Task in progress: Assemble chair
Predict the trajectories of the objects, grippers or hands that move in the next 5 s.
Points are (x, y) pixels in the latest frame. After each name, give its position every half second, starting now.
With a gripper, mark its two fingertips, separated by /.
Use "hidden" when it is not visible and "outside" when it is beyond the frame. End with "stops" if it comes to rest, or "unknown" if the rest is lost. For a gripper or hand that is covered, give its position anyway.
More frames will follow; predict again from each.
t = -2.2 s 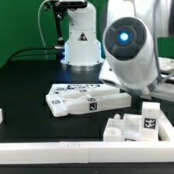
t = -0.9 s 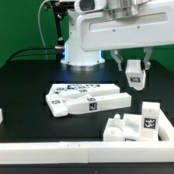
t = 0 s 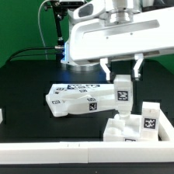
white chair leg: (123, 96) (119, 100) (112, 104) (112, 108) (112, 111) (112, 113) (112, 113) (112, 113) (113, 113) (117, 113) (122, 115)
white chair seat: (130, 130) (130, 130) (130, 130) (130, 130) (130, 130) (129, 130) (129, 130) (129, 130) (131, 130) (137, 129) (138, 130)
white chair leg: (150, 120) (150, 120) (150, 120) (150, 120) (149, 120) (148, 120) (148, 120) (148, 120) (151, 119) (157, 116) (158, 118)
gripper: (115, 82)/(131, 80) (110, 86)/(126, 85) (105, 89)/(121, 88) (105, 93)/(121, 92) (106, 98)/(121, 98) (106, 100)/(122, 99) (97, 102)/(127, 102) (93, 105)/(127, 105) (99, 105)/(121, 106) (109, 105)/(119, 108) (112, 105)/(117, 109)

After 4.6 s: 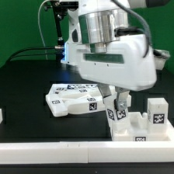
white chair leg: (117, 113) (123, 115) (122, 115) (121, 115) (120, 115) (122, 116) (124, 118) (124, 118) (124, 118) (124, 119) (125, 119)
white chair leg: (158, 116) (158, 118) (158, 118) (158, 118) (159, 118) (160, 119) stops
gripper: (111, 105)/(119, 108) (112, 105)/(118, 109) (108, 102)/(136, 105) (102, 109)/(137, 108) (112, 109)/(127, 109) (116, 107)/(123, 111) (117, 104)/(128, 112) (109, 104)/(139, 109) (116, 107)/(140, 107) (118, 105)/(132, 108) (126, 105)/(133, 109)

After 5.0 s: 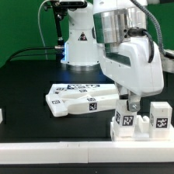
white chair leg: (125, 119) (124, 119) (124, 119) (122, 119) (123, 119) (124, 120) (124, 120) (124, 120) (120, 120) (120, 119) (122, 120)
gripper: (126, 105)/(133, 109) (113, 105)/(138, 111) (106, 108)/(142, 108) (114, 108)/(133, 109) (120, 107)/(129, 111) (122, 106)/(127, 111) (110, 105)/(138, 112) (101, 111)/(137, 109) (109, 111)/(126, 111) (114, 109)/(125, 113) (119, 109)/(122, 114)

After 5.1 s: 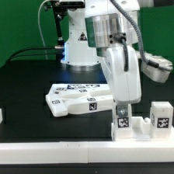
gripper: (120, 109)/(122, 114) (112, 107)/(136, 115) (106, 110)/(141, 112) (114, 110)/(133, 112) (117, 108)/(128, 112) (122, 106)/(122, 112) (123, 107)/(121, 113) (125, 94)/(126, 105) (126, 94)/(131, 105) (123, 90)/(140, 97) (108, 92)/(138, 93)

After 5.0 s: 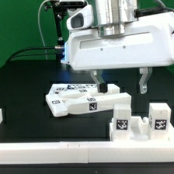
gripper: (108, 92)/(138, 93) (104, 94)/(138, 93) (92, 96)/(127, 94) (90, 97)/(125, 95) (82, 99)/(116, 100) (89, 113)/(122, 114) (91, 115)/(124, 116) (95, 120)/(128, 120) (97, 125)/(128, 125) (99, 136)/(132, 135) (105, 138)/(125, 138)

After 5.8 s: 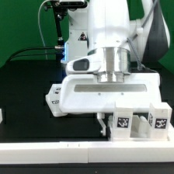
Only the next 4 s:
white chair leg: (123, 120) (121, 109) (118, 100) (114, 99) (110, 101) (109, 106) (107, 115) (112, 119) (117, 122)
white chair seat: (137, 131) (135, 116) (133, 103) (129, 99) (124, 95) (122, 97) (121, 101) (125, 103) (130, 105)
white chair leg: (160, 120) (158, 109) (155, 100) (153, 98) (147, 101) (144, 106) (142, 115) (146, 118) (150, 121)
gripper: (108, 136)/(110, 136) (105, 118)/(107, 118) (107, 103)/(109, 103) (103, 99)/(104, 99) (102, 98)/(104, 98) (97, 100)/(98, 100) (95, 101)/(96, 101) (107, 109)/(109, 109) (106, 108)/(107, 108)

